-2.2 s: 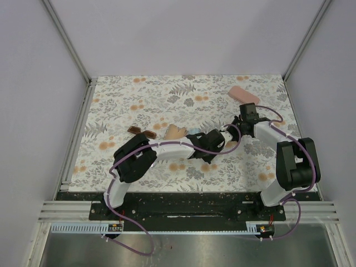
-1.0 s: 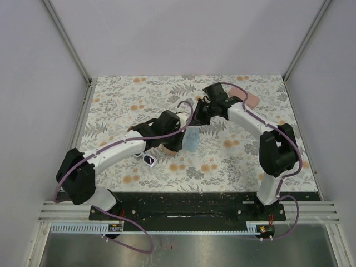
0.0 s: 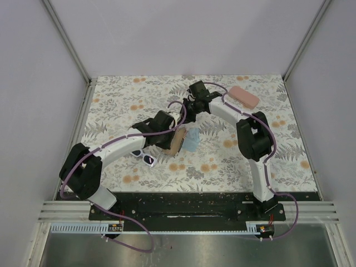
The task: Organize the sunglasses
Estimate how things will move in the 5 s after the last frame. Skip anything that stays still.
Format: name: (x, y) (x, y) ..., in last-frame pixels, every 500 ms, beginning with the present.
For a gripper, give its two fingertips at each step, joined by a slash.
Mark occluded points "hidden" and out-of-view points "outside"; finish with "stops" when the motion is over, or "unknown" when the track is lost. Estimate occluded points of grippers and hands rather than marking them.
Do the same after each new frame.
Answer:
newsprint-patterned glasses case: (174, 142) (175, 142) (177, 143) (178, 144) (180, 145) (181, 145) (181, 146) (179, 144) (179, 144) (178, 142) (178, 140)
light blue cleaning cloth: (191, 140) (191, 140) (191, 140) (191, 140) (191, 140) (192, 139) (194, 138) (211, 134) (211, 134) hidden hidden
robot's left gripper: (169, 146)/(169, 146) (174, 150)/(174, 150) (179, 154)/(179, 154) (181, 156)/(183, 157) (182, 154)/(186, 156) (181, 147)/(187, 150) (167, 140)/(175, 142) (157, 131)/(165, 131) (163, 132)/(167, 132) (162, 142)/(164, 142) (166, 150)/(169, 150)
robot's right gripper: (176, 124)/(176, 124) (178, 128)/(178, 128) (185, 134)/(185, 134) (187, 134)/(188, 134) (191, 128)/(195, 130) (194, 132)/(199, 134) (196, 138)/(197, 138) (218, 127)/(228, 133) (206, 147)/(208, 148) (197, 158)/(199, 158) (197, 143)/(200, 144)

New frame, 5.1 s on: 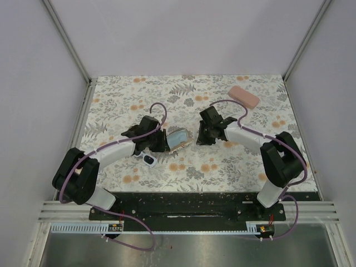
white-framed sunglasses: (143, 156) (143, 156) (143, 156) (143, 156) (143, 156) (141, 155) (140, 149) (149, 146) (164, 143) (180, 136) (190, 138)
robot's left gripper: (167, 150)/(170, 150) (175, 145)/(178, 145) (133, 149)/(147, 138) (130, 161)/(139, 146) (133, 163)/(142, 149) (135, 157)/(140, 149) (131, 150)/(137, 143) (138, 141)/(144, 134) (158, 147)/(162, 139) (174, 131)/(179, 127) (189, 131)/(191, 131)
robot's right gripper: (197, 143)/(200, 143) (194, 144)/(203, 146) (190, 142)/(198, 145) (191, 143)/(199, 145) (192, 142)/(200, 145) (193, 143)/(201, 145) (193, 143)/(201, 145) (193, 144)/(202, 147) (199, 143)/(207, 146) (195, 137)/(203, 137) (189, 138)/(194, 136)

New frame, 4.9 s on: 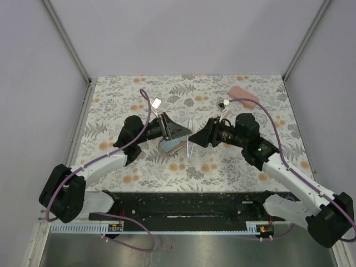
white-framed sunglasses: (190, 138) (189, 139) (191, 136) (181, 140) (175, 134) (173, 136) (171, 137) (171, 137) (171, 135) (173, 135) (175, 137)
robot's left gripper: (189, 131)/(191, 130) (189, 131)/(190, 131) (183, 131)/(188, 130) (158, 130)/(168, 126) (152, 135)/(163, 131) (154, 137)/(163, 134) (157, 138)/(164, 135) (160, 139)/(167, 136) (164, 141)/(166, 140) (165, 146)/(167, 145) (166, 147)/(168, 147)
robot's right gripper: (189, 138)/(195, 136) (189, 138)/(190, 137) (190, 136)/(191, 136) (183, 139)/(184, 140) (177, 131)/(178, 132) (176, 138)/(177, 139) (173, 137)/(174, 138) (173, 138)/(175, 138) (174, 135)/(175, 136) (175, 131)/(176, 131) (177, 136)/(178, 136)

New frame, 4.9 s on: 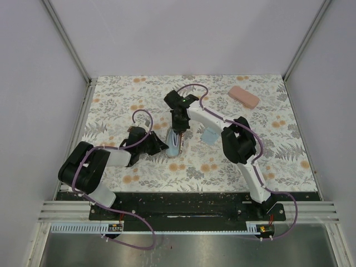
white-framed sunglasses: (175, 136) (175, 139) (174, 141) (174, 143) stops
robot's right gripper: (178, 134)/(179, 134) (178, 138)/(179, 138) (178, 137)/(179, 137) (173, 143)/(179, 143) (174, 143)/(177, 143) (174, 145)/(177, 146) (174, 146)/(176, 147) (174, 147)/(176, 147) (172, 146)/(177, 147) (170, 142)/(178, 143) (187, 129)/(197, 133)

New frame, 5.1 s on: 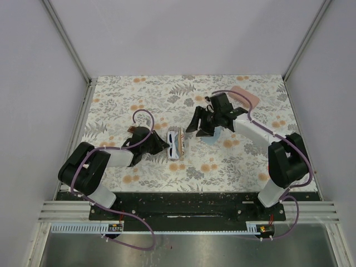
newsprint-patterned glasses case: (176, 144) (176, 143) (176, 142) (175, 142) (174, 142) (172, 143) (169, 145) (166, 145) (166, 145) (171, 142) (182, 118)
robot's left gripper: (167, 146)/(169, 145) (169, 145)/(170, 144) (169, 145)/(170, 144) (169, 144)/(170, 144) (167, 145)/(168, 144) (167, 145)/(168, 144) (159, 143)/(164, 140) (144, 141)/(154, 136) (112, 141)/(128, 129) (109, 143)/(124, 131) (116, 145)/(131, 134)
robot's right gripper: (186, 131)/(196, 135) (179, 137)/(187, 143) (180, 136)/(186, 142) (183, 139)/(185, 142) (179, 138)/(179, 138) (172, 140)/(173, 140) (174, 142)/(180, 143) (174, 147)/(190, 147) (159, 145)/(176, 141) (168, 149)/(179, 144) (175, 114)/(192, 112)

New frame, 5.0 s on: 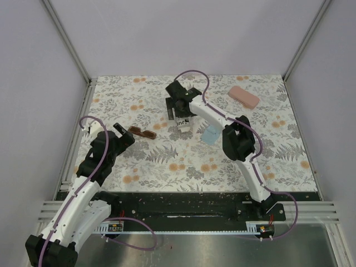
light blue cleaning cloth: (211, 134) (211, 134) (211, 134) (211, 134) (211, 134) (205, 137) (191, 141) (190, 141) (191, 142) (191, 144) (192, 146)
pink glasses case: (244, 97) (244, 97) (244, 97) (244, 97) (243, 98) (215, 117) (199, 121) (199, 121) (199, 123) (200, 125) (197, 132)
robot's left gripper: (115, 145)/(130, 134) (120, 144)/(134, 133) (128, 144)/(142, 134) (129, 144)/(143, 134) (129, 144)/(144, 134) (129, 147)/(143, 137) (131, 147)/(144, 137) (134, 149)/(147, 140) (134, 149)/(148, 140) (134, 149)/(148, 140) (138, 149)/(152, 142)
robot's right gripper: (174, 119)/(191, 116) (206, 96)/(224, 96) (254, 76)/(270, 83) (241, 77)/(252, 85) (234, 83)/(244, 92) (211, 111)/(222, 118) (202, 115)/(217, 122) (207, 100)/(220, 111) (201, 107)/(214, 116) (200, 114)/(210, 120) (203, 113)/(215, 120)

